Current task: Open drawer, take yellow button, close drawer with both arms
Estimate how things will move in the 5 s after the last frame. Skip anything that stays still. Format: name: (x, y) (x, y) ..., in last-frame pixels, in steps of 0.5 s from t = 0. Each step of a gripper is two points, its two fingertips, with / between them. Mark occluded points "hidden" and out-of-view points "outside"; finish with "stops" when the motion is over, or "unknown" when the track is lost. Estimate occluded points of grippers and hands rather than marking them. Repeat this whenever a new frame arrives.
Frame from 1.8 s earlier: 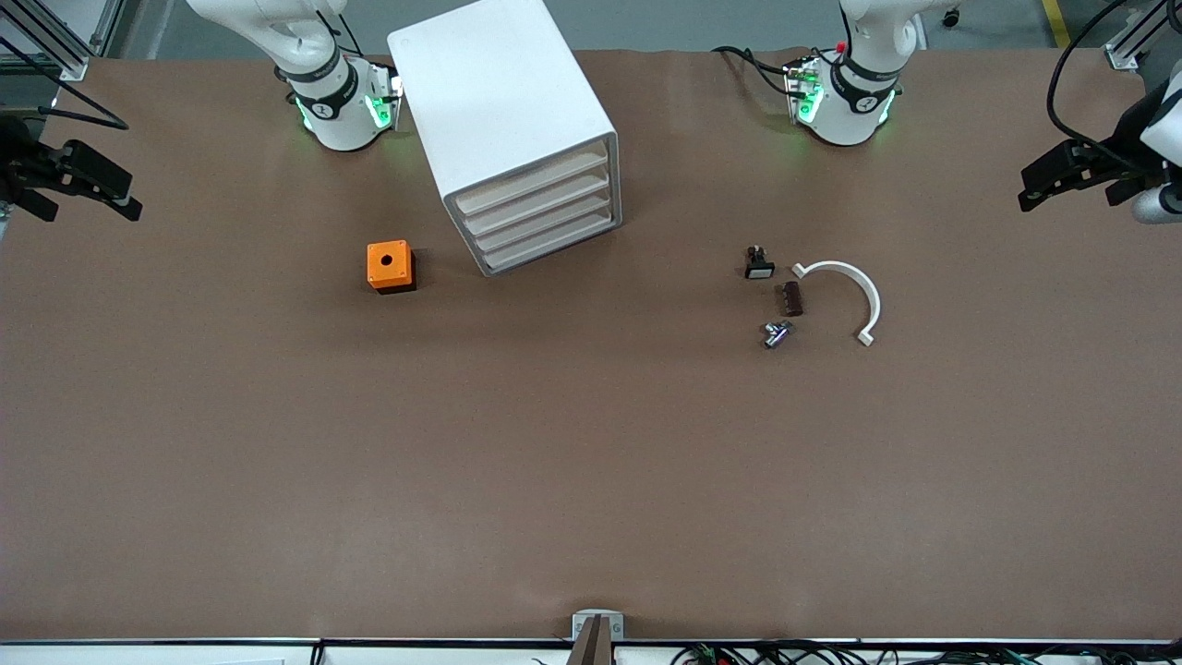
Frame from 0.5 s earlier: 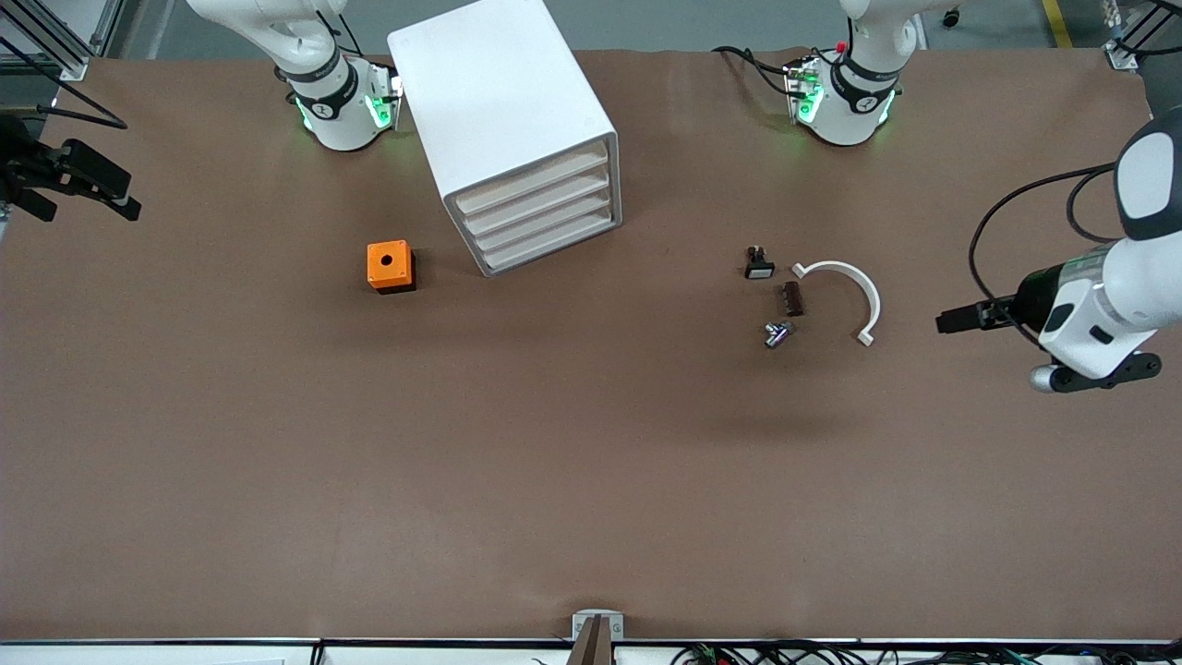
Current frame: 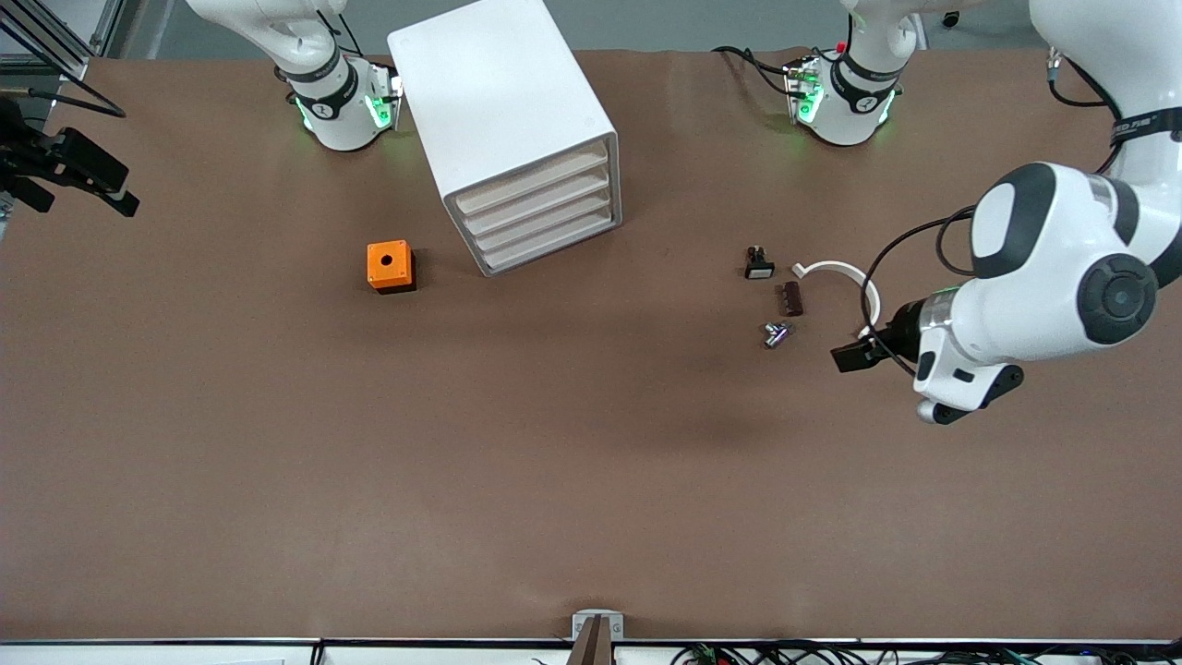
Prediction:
white drawer: (506, 116) (506, 116) (506, 116) (506, 116) (506, 116) (506, 116) (506, 116) (506, 116) (514, 135) (529, 172) (545, 209)
robot's left gripper: (837, 356)/(887, 329) (759, 358)/(800, 321) (714, 345)/(724, 290) (664, 310)/(668, 256) (621, 272)/(616, 226) (585, 221)/(581, 198) (565, 197)/(560, 178) (556, 180)/(551, 162) (557, 180)/(555, 174) (594, 244)/(592, 238) (613, 277)/(607, 259)
robot's right gripper: (54, 207)/(133, 210) (114, 223)/(174, 243) (206, 257)/(265, 287) (248, 257)/(309, 288) (298, 239)/(349, 277) (303, 237)/(350, 278) (305, 237)/(352, 278) (313, 233)/(360, 275) (360, 219)/(411, 255) (440, 192)/(492, 228) (524, 189)/(569, 226)

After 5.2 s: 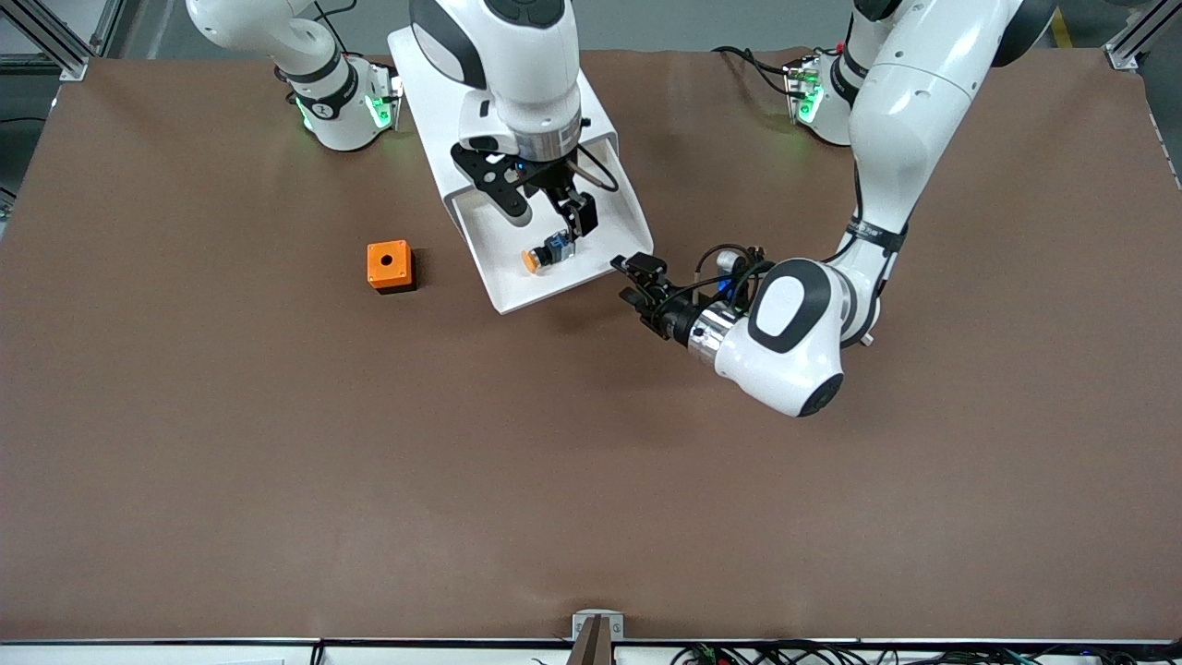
white drawer: (550, 222) (550, 222) (550, 222) (550, 222) (550, 222) (550, 222) (550, 222) (550, 222) (550, 222) (543, 206) (531, 175)
yellow push button: (547, 253) (547, 253) (547, 253) (547, 253) (547, 253) (539, 255) (463, 273) (330, 313) (234, 357) (184, 371) (179, 379)
robot's left gripper: (622, 290)/(614, 262) (674, 342)/(668, 295) (740, 382)/(739, 330) (766, 389)/(775, 335) (806, 387)/(820, 336) (778, 380)/(796, 330) (716, 359)/(744, 313) (648, 350)/(690, 318) (599, 316)/(648, 296) (576, 281)/(627, 266) (557, 249)/(607, 238)
robot's right gripper: (533, 195)/(574, 235) (528, 216)/(559, 262) (533, 223)/(562, 268) (550, 224)/(572, 259) (554, 234)/(568, 256) (560, 239)/(570, 256) (483, 247)/(498, 263) (334, 284)/(356, 291) (226, 333)/(250, 333) (181, 353)/(202, 351) (173, 365)/(192, 364)

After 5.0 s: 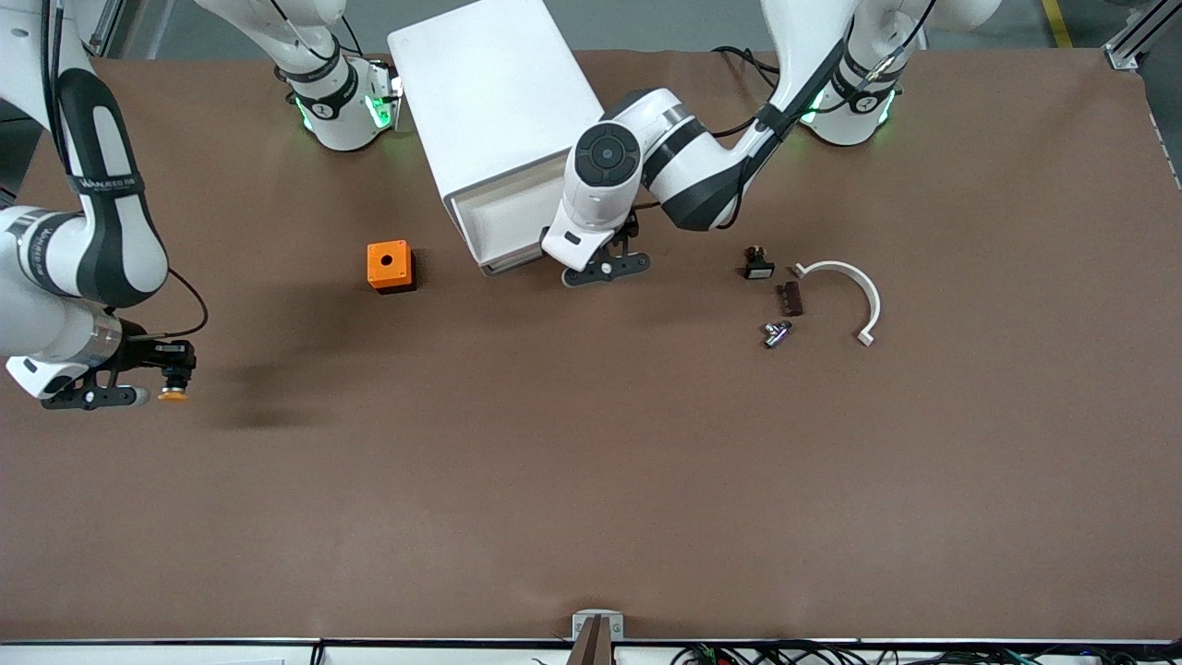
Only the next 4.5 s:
white drawer: (532, 177) (521, 151) (514, 137) (509, 125) stops
yellow push button: (175, 379) (214, 379) stops
robot's left gripper: (559, 251)/(609, 240) (543, 225)/(593, 215) (534, 210)/(583, 200) (556, 238)/(604, 224) (681, 353)/(728, 324) (842, 383)/(891, 348) (946, 341)/(1007, 312) (1027, 258)/(1102, 240) (1024, 220)/(1102, 207) (1008, 211)/(1086, 202)
robot's right gripper: (171, 364)/(190, 363) (207, 367)/(224, 366) (211, 366)/(228, 365) (208, 369)/(225, 368) (198, 368)/(238, 369) (190, 362)/(238, 365) (129, 350)/(187, 351) (104, 277)/(174, 272) (93, 185)/(170, 182) (75, 178)/(152, 178)

